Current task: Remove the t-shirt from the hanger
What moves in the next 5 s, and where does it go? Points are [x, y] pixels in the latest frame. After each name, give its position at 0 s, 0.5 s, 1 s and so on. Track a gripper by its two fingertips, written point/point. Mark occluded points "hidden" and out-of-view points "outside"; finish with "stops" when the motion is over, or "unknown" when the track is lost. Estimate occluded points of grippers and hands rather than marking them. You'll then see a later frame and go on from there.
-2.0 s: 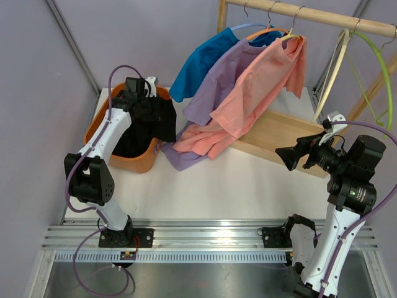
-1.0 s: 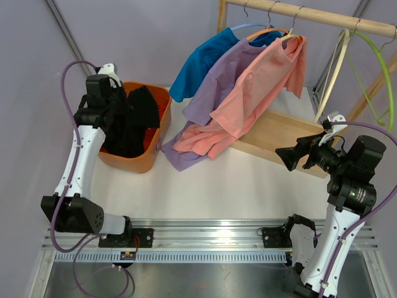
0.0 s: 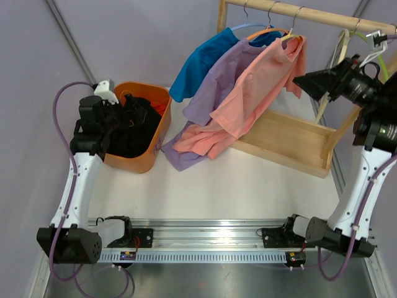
pink t-shirt: [248, 101] [248, 101] [248, 101] [249, 101] [248, 104] [251, 108] [254, 118] [259, 134] [256, 154] [247, 154] [244, 153]
yellow hanger: [284, 45] [284, 45] [284, 45] [284, 44] [286, 40] [285, 41] [281, 47] [270, 94] [252, 138] [246, 138] [244, 138]
robot's left gripper: [125, 114]/[145, 111] [124, 129]/[145, 125] [127, 135]/[146, 130] [128, 136]/[147, 131] [129, 136]/[148, 132] [133, 136]/[151, 134] [139, 136]/[156, 136] [175, 143]/[187, 154] [209, 144]/[223, 151] [228, 130]/[237, 131] [244, 121]/[247, 121]
robot's right gripper: [294, 79]/[305, 75] [289, 35]/[297, 49] [287, 32]/[291, 46] [276, 34]/[279, 43] [275, 38]/[277, 41] [277, 34]/[279, 37] [274, 50]/[275, 51] [267, 108]/[268, 108] [255, 153]/[255, 152] [250, 153]/[250, 153] [249, 155]/[249, 154]

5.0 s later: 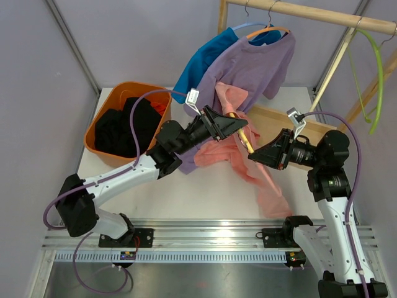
pink t-shirt: [244, 153] [234, 147] [230, 155] [225, 165] [225, 166] [226, 167] [224, 171] [222, 167] [220, 169] [216, 174] [215, 178]
yellow hanger: [244, 138] [238, 142] [225, 156] [222, 166] [224, 167] [224, 167] [221, 170] [219, 168] [215, 172] [210, 179] [211, 183]
robot's left gripper: [244, 121]/[247, 121] [248, 126]/[249, 126] [236, 147]/[236, 147] [234, 159]/[234, 160] [239, 160]/[239, 160] [239, 159]/[239, 159] [234, 168]/[234, 168] [233, 159]/[233, 159] [233, 164]/[233, 164] [226, 178]/[227, 179] [230, 183]/[230, 183]
robot's right gripper: [249, 155]/[249, 154] [248, 161]/[249, 154] [253, 161]/[257, 143] [246, 158]/[249, 142] [234, 147]/[239, 134] [236, 140]/[237, 139] [244, 125]/[244, 125] [239, 136]/[239, 136] [235, 163]/[237, 149] [253, 177]/[249, 146] [246, 177]/[237, 153]

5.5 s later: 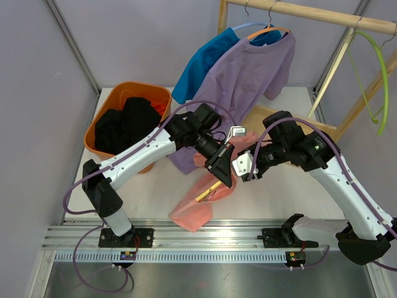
pink t-shirt: [214, 181] [214, 174] [226, 177] [220, 176] [220, 175] [222, 174] [224, 175] [226, 176] [224, 179] [221, 185] [216, 186]
yellow hanger: [213, 187] [208, 181] [214, 186] [215, 159] [214, 155] [216, 155] [216, 161] [216, 167] [216, 178] [216, 179] [211, 166]
robot's left gripper: [232, 184]/[232, 185] [231, 179]/[232, 179] [206, 133]/[214, 141] [176, 151]/[190, 151] [194, 153]/[196, 153] [209, 154]/[209, 154] [218, 162]/[230, 168] [177, 148]/[193, 169] [194, 163]/[203, 187] [208, 186]/[208, 188] [204, 178]/[205, 180]
robot's right gripper: [238, 169]/[234, 161] [238, 167]/[238, 165] [245, 180]/[245, 178] [243, 169]/[244, 167] [242, 166]/[243, 164] [242, 166]/[243, 164] [240, 168]/[241, 166] [243, 175]/[243, 173] [244, 181]/[244, 179] [241, 180]/[241, 178] [237, 155]/[246, 133]

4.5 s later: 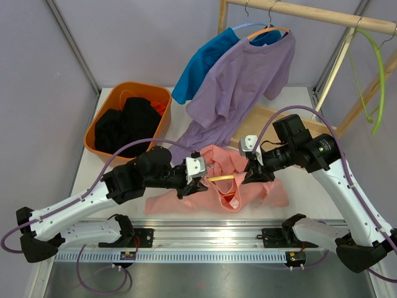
pink t-shirt: [221, 185] [215, 186] [218, 187] [219, 186] [219, 185] [220, 185] [221, 184] [211, 180] [209, 183] stops
yellow hanger: [216, 179] [210, 165] [214, 163] [214, 161] [213, 159] [215, 157] [216, 156] [211, 158] [215, 161] [219, 164] [226, 166]
robot's left gripper: [208, 186]/[208, 188] [204, 178]/[205, 179] [213, 175]/[215, 176] [212, 174]/[214, 175] [211, 172]/[213, 173] [213, 171]/[215, 172] [215, 171]/[217, 172] [196, 176]/[197, 177] [188, 175]/[189, 177] [207, 174]/[208, 176] [214, 171]/[214, 174]
robot's right gripper: [241, 180]/[241, 178] [237, 155]/[246, 133] [232, 155]/[241, 142] [232, 155]/[238, 147] [234, 154]/[240, 142] [230, 161]/[237, 148] [235, 148]/[235, 148] [265, 129]/[265, 129] [255, 153]/[255, 153] [255, 179]/[258, 158] [240, 188]/[235, 168]

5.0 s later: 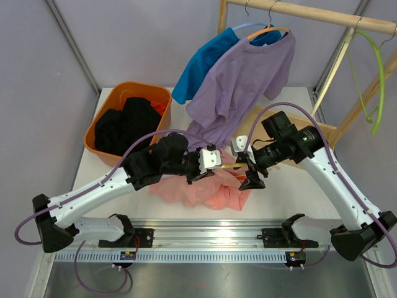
pink t-shirt: [207, 184] [209, 182] [216, 179] [216, 177] stops
yellow hanger: [226, 166] [236, 166] [246, 163] [247, 162] [253, 159] [257, 158] [251, 161] [238, 170] [234, 174] [231, 175] [226, 171]
robot's left gripper: [214, 171]/[214, 174] [209, 159]/[211, 171] [184, 143]/[201, 156] [196, 155]/[208, 157] [184, 147]/[184, 147] [171, 159]/[171, 159] [168, 156]/[186, 162] [181, 153]/[190, 174] [197, 167]/[198, 188] [194, 175]/[195, 182] [191, 183]/[191, 185]
robot's right gripper: [239, 188]/[234, 169] [235, 171]/[235, 169] [244, 167]/[245, 165] [242, 166]/[243, 165] [254, 163]/[255, 162] [266, 166]/[267, 164] [266, 163]/[267, 161] [248, 169]/[247, 167] [241, 178]/[241, 176] [239, 177]/[239, 175] [239, 180]/[239, 172]

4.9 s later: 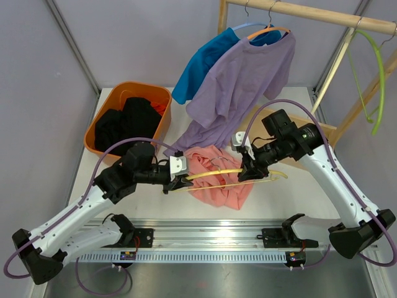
yellow hanger: [230, 176] [217, 155] [226, 123] [260, 78] [275, 63] [265, 63] [265, 66] [267, 69] [271, 70] [273, 69] [293, 63]
robot's left gripper: [193, 182]/[193, 183] [186, 183]/[187, 184] [206, 142]/[207, 143] [244, 95]/[246, 97] [256, 85]/[258, 86] [243, 89]/[245, 90] [245, 92]/[247, 93] [249, 95]/[251, 96] [252, 96]/[253, 96] [253, 98]/[258, 101] [200, 95]/[220, 108]
robot's right gripper: [239, 180]/[238, 177] [248, 159]/[259, 140] [264, 161]/[279, 139] [258, 203]/[263, 179] [256, 193]/[263, 169] [258, 124]/[274, 117] [253, 88]/[262, 91] [249, 74]/[254, 77] [246, 75]/[247, 77] [247, 77]/[247, 77] [273, 60]/[273, 60]

